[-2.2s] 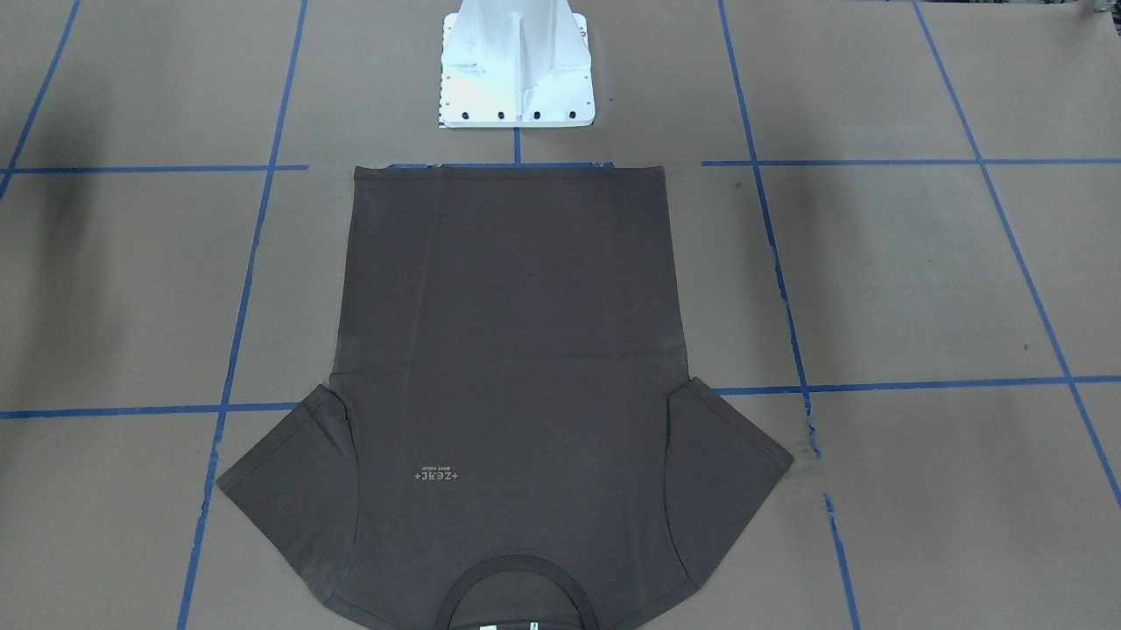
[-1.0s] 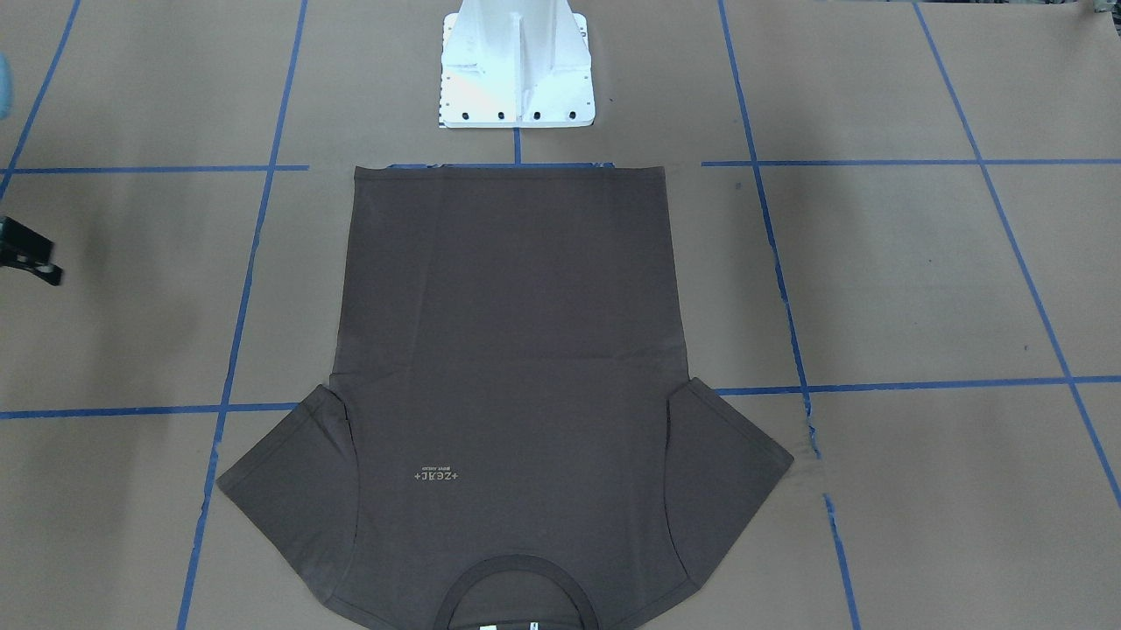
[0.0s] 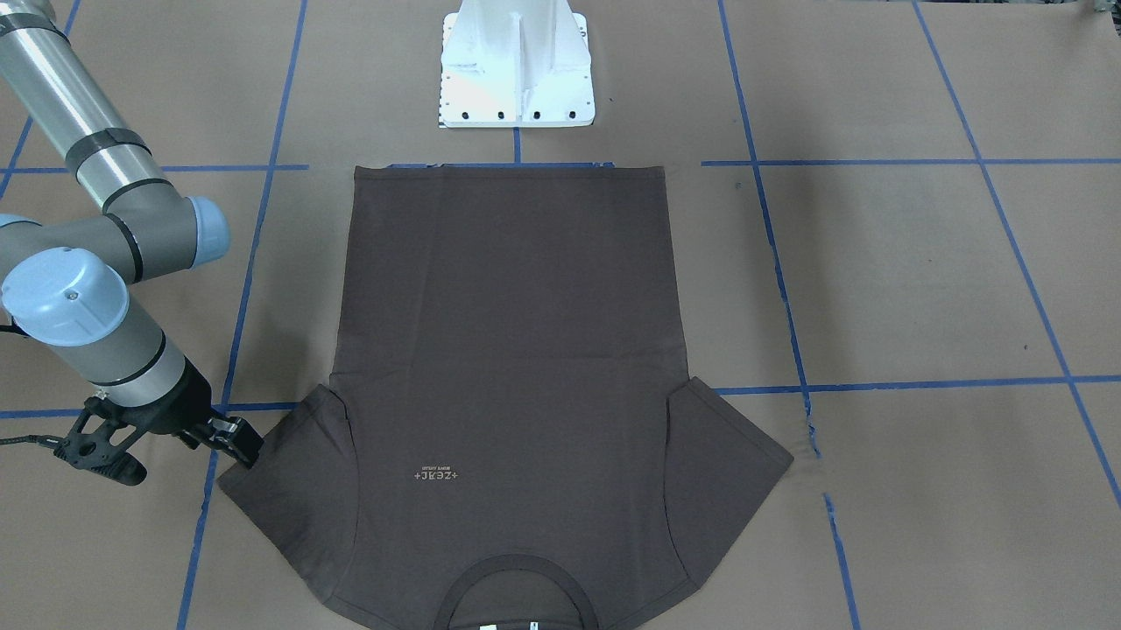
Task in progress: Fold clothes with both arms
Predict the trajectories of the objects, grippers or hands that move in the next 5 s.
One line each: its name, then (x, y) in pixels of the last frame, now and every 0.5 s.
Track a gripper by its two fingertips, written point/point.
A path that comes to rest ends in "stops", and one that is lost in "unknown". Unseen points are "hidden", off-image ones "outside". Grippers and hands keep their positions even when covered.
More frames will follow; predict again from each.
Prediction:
robot's left gripper: outside outside outside outside outside outside outside outside outside outside/(1076, 236) (1012, 346)/(953, 334)
robot's right gripper: (252, 462)/(201, 444) (250, 484)/(204, 466) (244, 487)/(205, 472) (233, 486)/(213, 478) (241, 487)/(240, 486) (325, 475)/(324, 474) (378, 486)/(377, 485) (383, 494)/(381, 492) (441, 465)/(397, 449) (430, 352)/(370, 340) (407, 291)/(345, 281)

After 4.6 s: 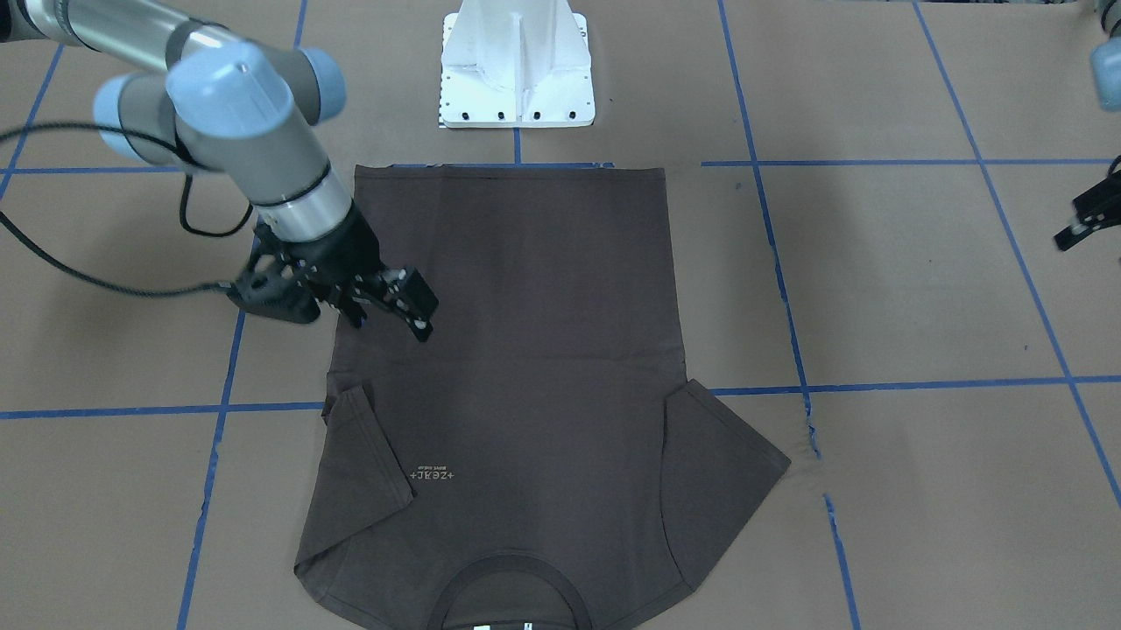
robot's left gripper: outside/(1061, 246) (998, 352)/(939, 341) (900, 396)/(838, 393) (829, 432)/(770, 433) (803, 449)/(748, 452) (797, 454)/(754, 457) (794, 461)/(763, 463) (767, 467)/(766, 467) (728, 470)/(726, 470) (663, 466)/(662, 466) (655, 480)/(653, 481)
robot's right gripper: (426, 340)/(365, 329) (407, 288)/(345, 278) (420, 267)/(363, 262) (426, 266)/(372, 263) (430, 268)/(379, 268) (429, 275)/(379, 274) (429, 276)/(379, 274) (428, 277)/(378, 275) (428, 277)/(377, 275) (423, 286)/(373, 282) (420, 298)/(370, 292)

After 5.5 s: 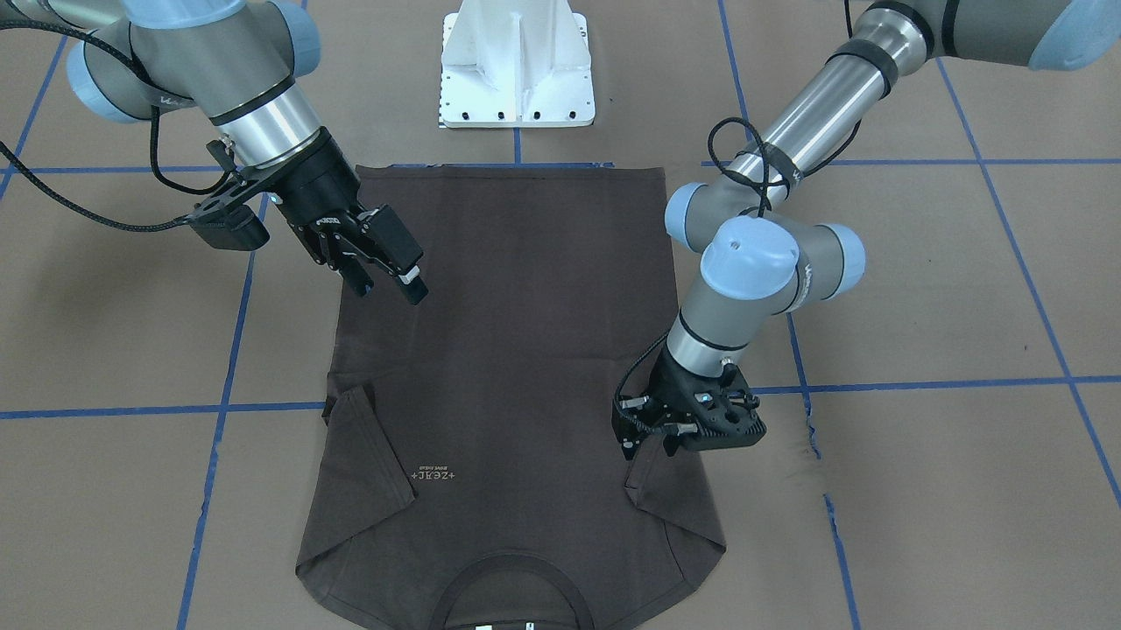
robot's left gripper: (660, 454)/(634, 456) (677, 355)/(628, 352) (679, 273)/(635, 270) (688, 233)/(645, 232) (687, 230)/(643, 229) (684, 232)/(638, 231) (683, 233)/(637, 232) (682, 231)/(636, 230) (681, 230)/(636, 230) (680, 229)/(634, 229) (648, 203)/(606, 206)
robot's right gripper: (420, 299)/(370, 293) (420, 288)/(371, 280) (371, 245)/(330, 231) (362, 190)/(322, 173) (381, 166)/(349, 150) (367, 188)/(341, 173) (370, 191)/(344, 176) (371, 187)/(345, 172) (372, 182)/(350, 169) (364, 172)/(364, 171) (366, 159)/(365, 159)

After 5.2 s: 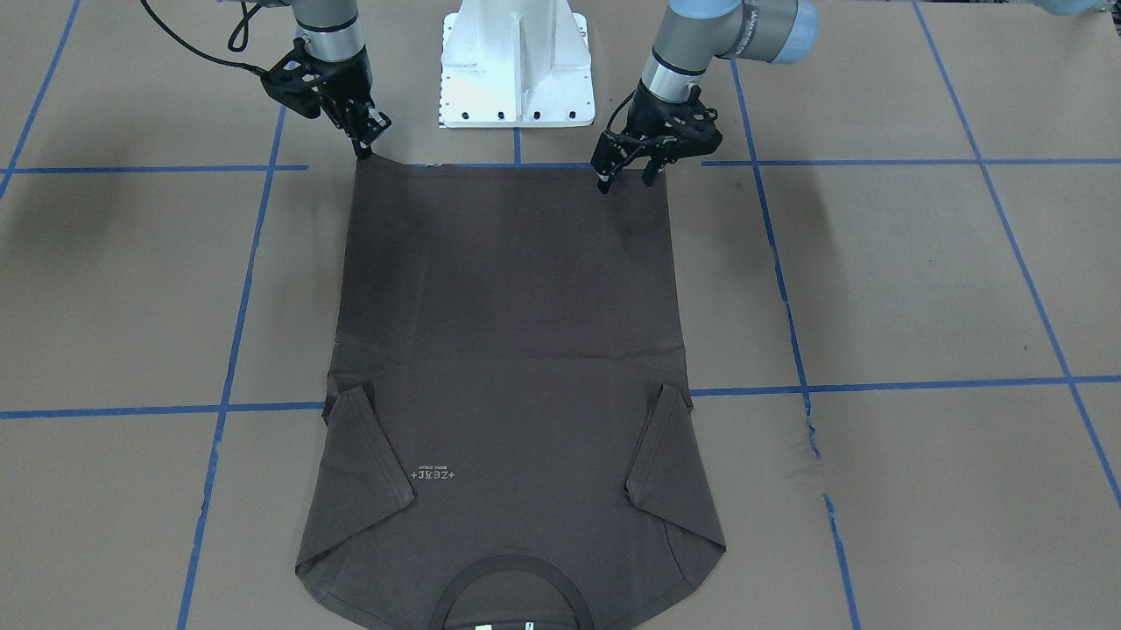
dark brown T-shirt: (510, 411) (510, 411) (510, 411) (510, 411) (510, 411) (510, 411) (511, 403) (515, 370) (519, 353) (522, 379) (524, 399)
robot's left gripper: (644, 186)/(603, 193) (672, 178)/(634, 189) (679, 170)/(644, 181) (669, 165)/(644, 173) (667, 167)/(647, 173) (653, 168)/(653, 168) (650, 156)/(650, 156) (638, 97)/(638, 98) (634, 81)/(633, 82) (657, 186)/(656, 187) (699, 300)/(699, 300)
robot's right gripper: (365, 158)/(364, 158) (366, 160)/(365, 159) (364, 162)/(363, 161) (363, 163)/(362, 163) (362, 164)/(361, 164) (360, 165)/(360, 165) (360, 164)/(360, 163) (361, 124)/(360, 124) (349, 109)/(348, 109) (361, 208)/(360, 208) (326, 336)/(325, 336)

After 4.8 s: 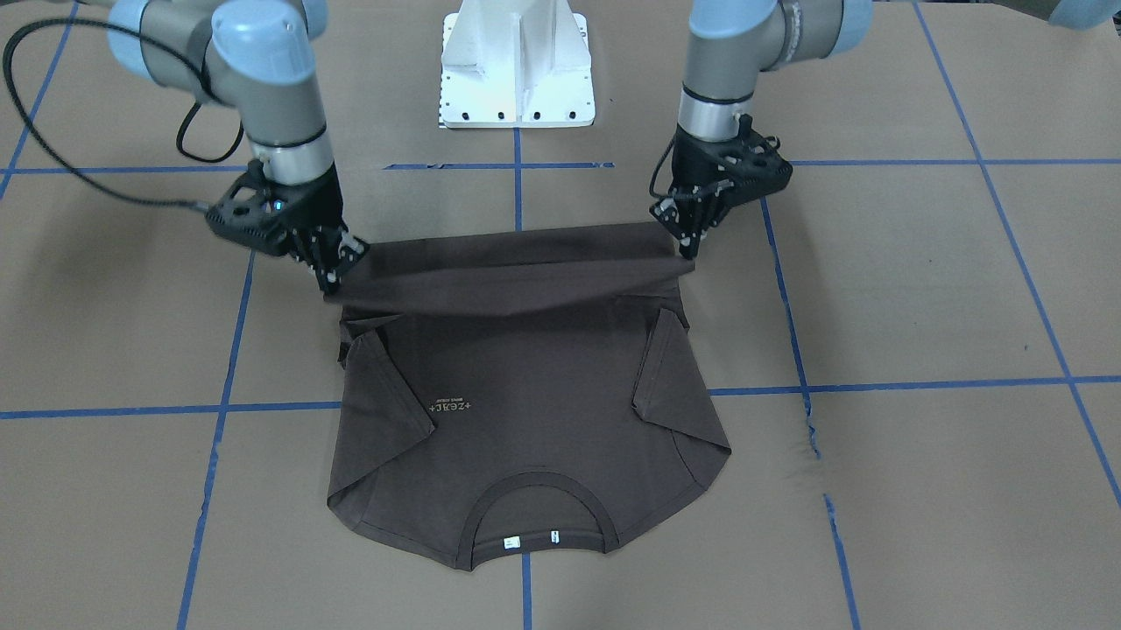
robot's left gripper: (689, 262)/(689, 262) (711, 367)/(710, 367) (722, 408)/(722, 408) (726, 423)/(726, 424) (725, 430)/(721, 432) (724, 422)/(714, 426) (716, 399)/(706, 403) (716, 383)/(707, 386) stops
robot's right gripper: (331, 294)/(330, 293) (328, 389)/(326, 388) (328, 438)/(327, 438) (331, 457)/(330, 457) (335, 462)/(332, 461) (388, 439)/(340, 416) (379, 346)/(323, 324) (367, 320)/(326, 297) (368, 310)/(335, 289) (359, 307)/(334, 291) (360, 306)/(338, 292)

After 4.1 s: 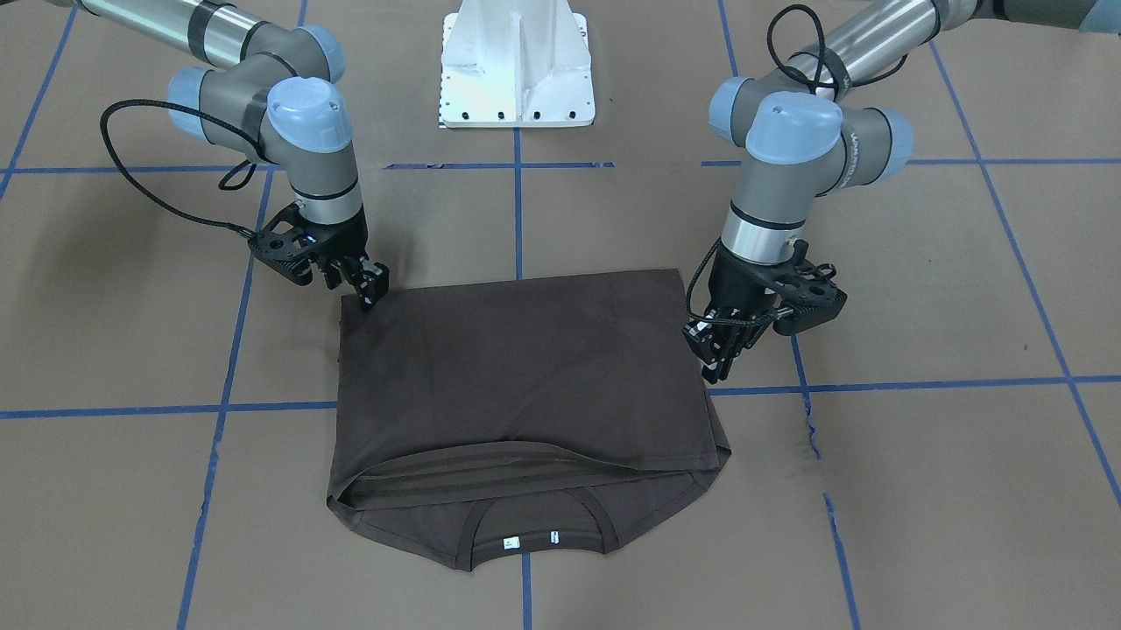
dark brown T-shirt: (526, 415) (524, 414) (523, 414) (522, 413) (522, 413) (522, 412) (512, 387) (502, 363) (492, 338) (478, 291) (463, 244)
robot's left gripper: (718, 379)/(709, 382) (720, 379)/(711, 383) (722, 380)/(713, 384) (723, 380)/(714, 384) (724, 380)/(715, 384) (726, 380)/(717, 384) (726, 380)/(717, 383) (723, 379)/(714, 383) (713, 365)/(704, 369) (678, 328)/(667, 332) (639, 237)/(612, 239)
robot's right gripper: (368, 308)/(336, 288) (358, 308)/(334, 292) (361, 303)/(343, 292) (353, 294)/(353, 294) (361, 304)/(342, 292) (359, 313)/(333, 295) (356, 315)/(338, 302) (353, 305)/(351, 303) (381, 183)/(379, 182) (390, 48)/(386, 47) (399, 76)/(358, 52)

